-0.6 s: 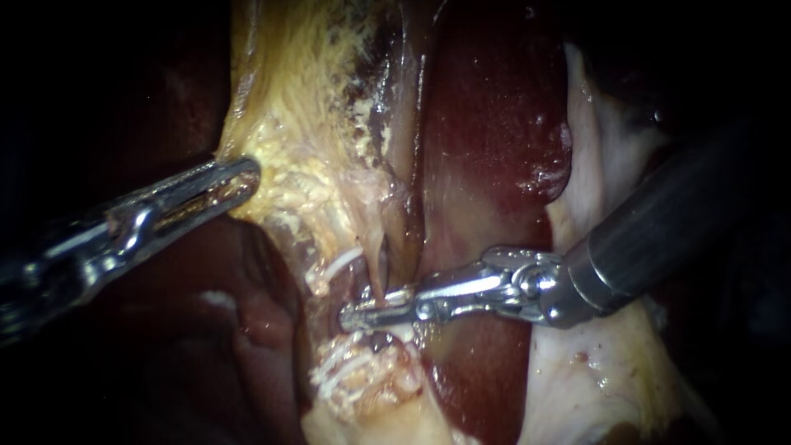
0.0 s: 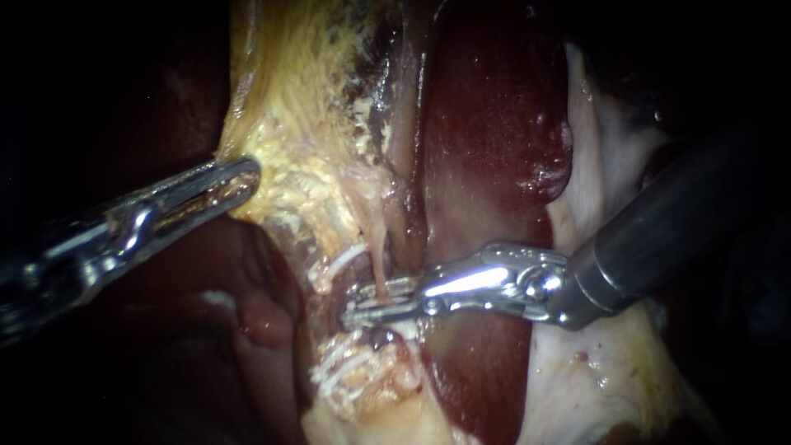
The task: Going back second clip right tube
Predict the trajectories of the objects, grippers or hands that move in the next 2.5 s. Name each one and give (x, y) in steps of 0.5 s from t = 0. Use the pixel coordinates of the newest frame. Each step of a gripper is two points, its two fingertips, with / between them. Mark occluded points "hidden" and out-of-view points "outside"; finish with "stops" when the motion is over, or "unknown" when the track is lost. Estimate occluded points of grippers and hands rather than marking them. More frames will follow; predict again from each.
white surgical clip: (379, 304) (381, 304) (383, 305) (386, 302) (394, 305) (402, 308)
yellowish gallbladder: (324, 121) (324, 121) (324, 121) (324, 121) (341, 124) (357, 127)
left gripper: (257, 164)/(258, 182) (256, 164)/(257, 182) (253, 164)/(255, 182) (253, 164)/(255, 182) (288, 166)/(290, 183) (323, 167)/(325, 184)
right gripper: (351, 293)/(344, 321) (352, 288)/(336, 345) (352, 286)/(346, 347) (413, 258)/(415, 324) (442, 232)/(447, 305) (471, 205)/(478, 287)

